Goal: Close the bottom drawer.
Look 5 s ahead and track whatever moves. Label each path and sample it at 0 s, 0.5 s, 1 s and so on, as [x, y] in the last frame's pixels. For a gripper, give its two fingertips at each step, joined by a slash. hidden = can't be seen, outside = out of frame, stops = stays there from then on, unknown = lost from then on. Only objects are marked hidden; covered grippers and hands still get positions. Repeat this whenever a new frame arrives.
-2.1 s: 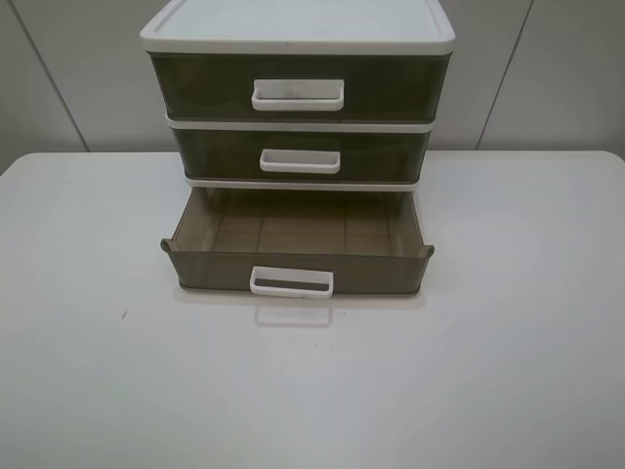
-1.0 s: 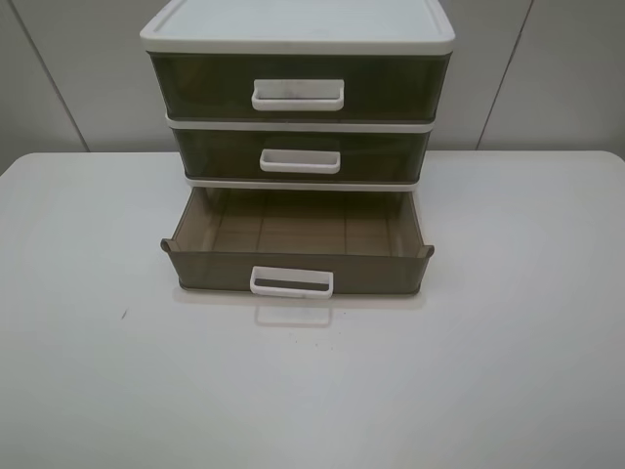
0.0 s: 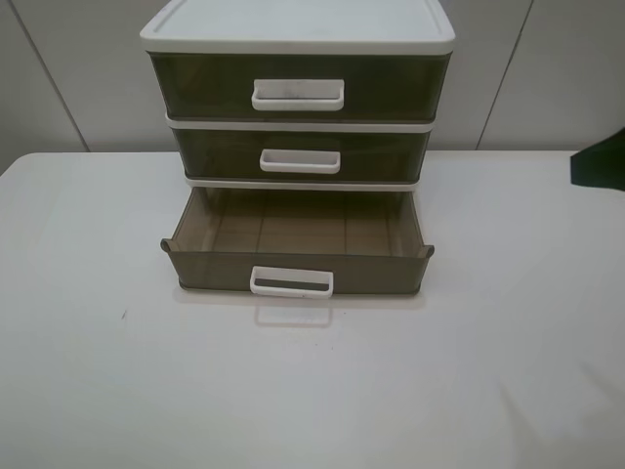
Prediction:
translucent olive drawer with white handle: [298, 239] [298, 239] [298, 239] [298, 239] [298, 239] [298, 239] [298, 239] [302, 235] [301, 230] [301, 224] [301, 219]
black robot gripper: [571, 170]/[623, 154] [461, 207]/[521, 185] [351, 245]/[419, 215] [316, 258]/[358, 237] [318, 257]/[334, 247] [308, 258]/[319, 253] [311, 262]/[321, 258] [311, 254]/[321, 250] [300, 249]/[310, 245] [296, 239]/[306, 235] [297, 231]/[307, 228]

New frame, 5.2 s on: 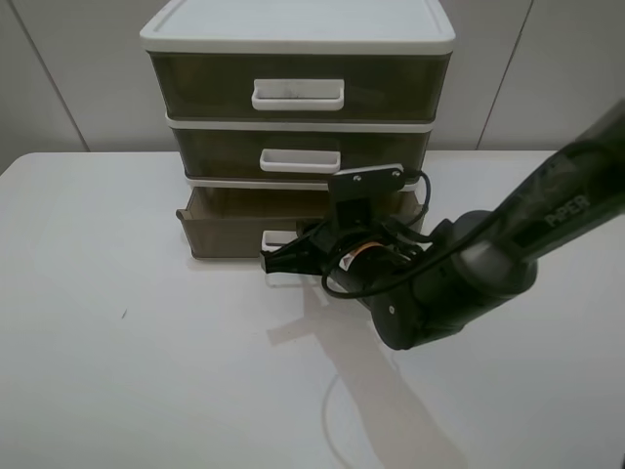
translucent olive drawer with white handle: [301, 217] [301, 212] [302, 210] [302, 209] [301, 204] stops
black robot gripper: [298, 228]/[308, 225] [291, 218]/[301, 215] [288, 215]/[298, 212] [285, 213]/[294, 210] [278, 209]/[288, 206] [276, 208]/[287, 204] [286, 218]/[321, 204] [335, 234]/[409, 202] outside outside outside

